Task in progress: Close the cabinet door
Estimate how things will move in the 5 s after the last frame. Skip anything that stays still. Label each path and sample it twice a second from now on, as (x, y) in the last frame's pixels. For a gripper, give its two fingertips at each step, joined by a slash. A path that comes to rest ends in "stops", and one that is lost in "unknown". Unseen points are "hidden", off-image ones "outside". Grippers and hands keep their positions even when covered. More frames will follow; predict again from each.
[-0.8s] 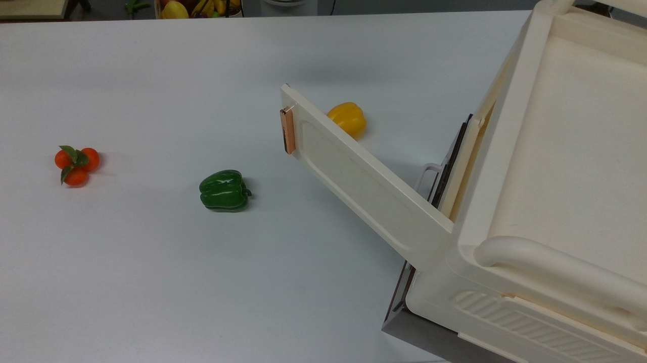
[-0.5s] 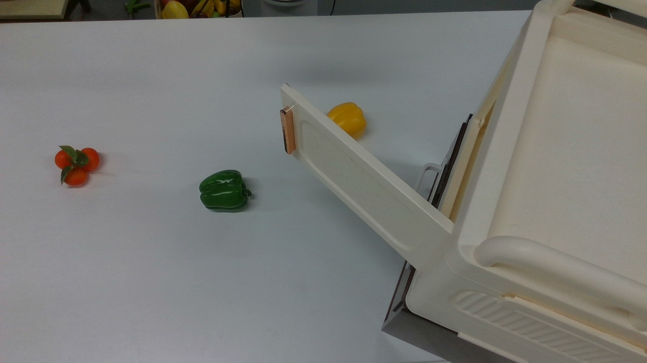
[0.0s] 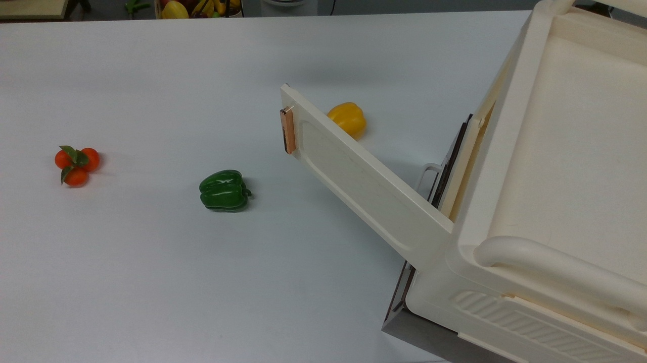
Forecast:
cream cabinet door with copper handle: (362, 181) (362, 181) (362, 181) (362, 181) (362, 181) (362, 181) (387, 170) (437, 157) (454, 160) (466, 163) (469, 165)
gripper: (227, 3)/(284, 0) (233, 9)/(279, 6) (259, 21)/(260, 21) (242, 59)/(242, 59) (215, 124)/(215, 124) (235, 154)/(236, 154) (262, 157)/(262, 157) (309, 156)/(310, 156) (388, 143)/(388, 143) (439, 132)/(440, 132) (464, 143)/(465, 143)

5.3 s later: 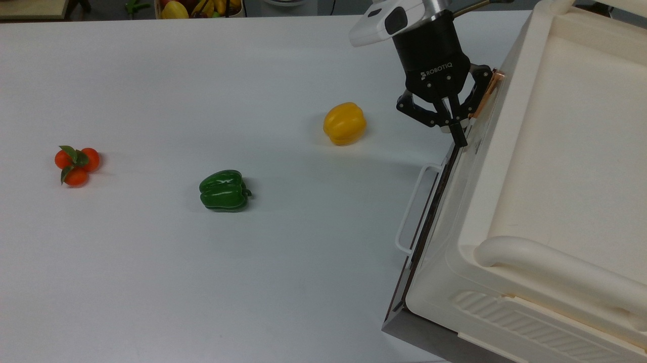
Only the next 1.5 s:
gripper: (464, 146)/(465, 145) (448, 145)/(448, 144) (343, 101)/(363, 98) outside

